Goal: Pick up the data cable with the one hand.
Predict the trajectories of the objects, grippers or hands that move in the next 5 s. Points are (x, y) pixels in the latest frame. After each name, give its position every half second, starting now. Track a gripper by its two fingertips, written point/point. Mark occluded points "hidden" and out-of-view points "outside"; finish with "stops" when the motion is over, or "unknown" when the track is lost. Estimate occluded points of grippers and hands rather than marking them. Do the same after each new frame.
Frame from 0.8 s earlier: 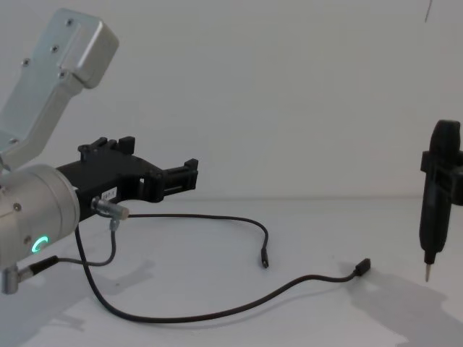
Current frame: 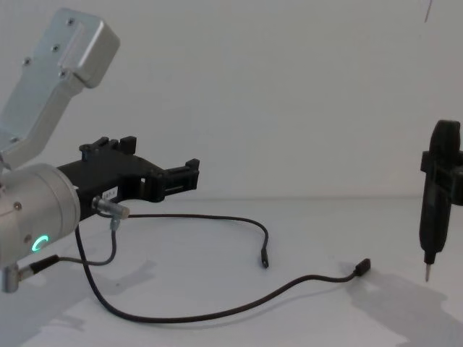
black data cable: (201, 272) (201, 272) (201, 272) (201, 272) (201, 272) (201, 272) (201, 272) (201, 272) (201, 272) (195, 269) (191, 266)
black voltage tester pen: (438, 193) (438, 193) (438, 193) (438, 193) (438, 193) (438, 193) (438, 193) (438, 193) (438, 193) (438, 193) (441, 182)
left gripper: (130, 144)/(194, 171) (148, 144)/(208, 172) (172, 150)/(226, 176) (209, 181)/(259, 203) (242, 208)/(290, 231) (262, 228)/(309, 254) (274, 248)/(315, 273) (280, 266)/(317, 291) (284, 278)/(313, 299) (287, 282)/(300, 293) (289, 281)/(293, 286)
right gripper: (425, 162)/(456, 185) (425, 162)/(456, 185) (425, 162)/(456, 185) (425, 162)/(456, 185) (425, 162)/(456, 185) (425, 162)/(456, 185) (425, 162)/(456, 185) (425, 162)/(456, 185) (425, 162)/(456, 185) (425, 162)/(456, 185) (428, 152)/(458, 173)

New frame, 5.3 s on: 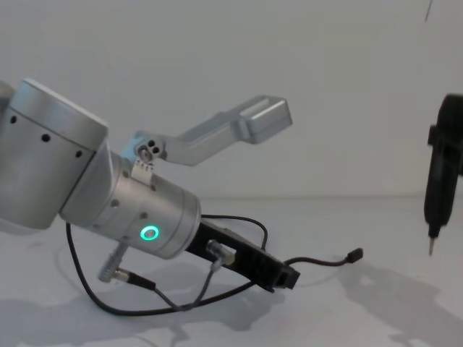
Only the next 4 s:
black data cable: (192, 264) (186, 249) (184, 243) (182, 238) stops
black voltage tester pen: (445, 166) (449, 108) (428, 104) (408, 102) (395, 104) (390, 106) (389, 107) stops
left gripper: (291, 275)/(294, 280) (271, 246)/(276, 252) (263, 236)/(268, 242) (257, 227)/(261, 233) stops
right gripper: (432, 136)/(462, 156) (441, 74)/(462, 88) (421, 70)/(441, 81) (402, 68)/(421, 76) (390, 70)/(406, 76) (385, 72)/(400, 78) (383, 74)/(399, 79) (381, 76)/(397, 80) (381, 77)/(396, 81)

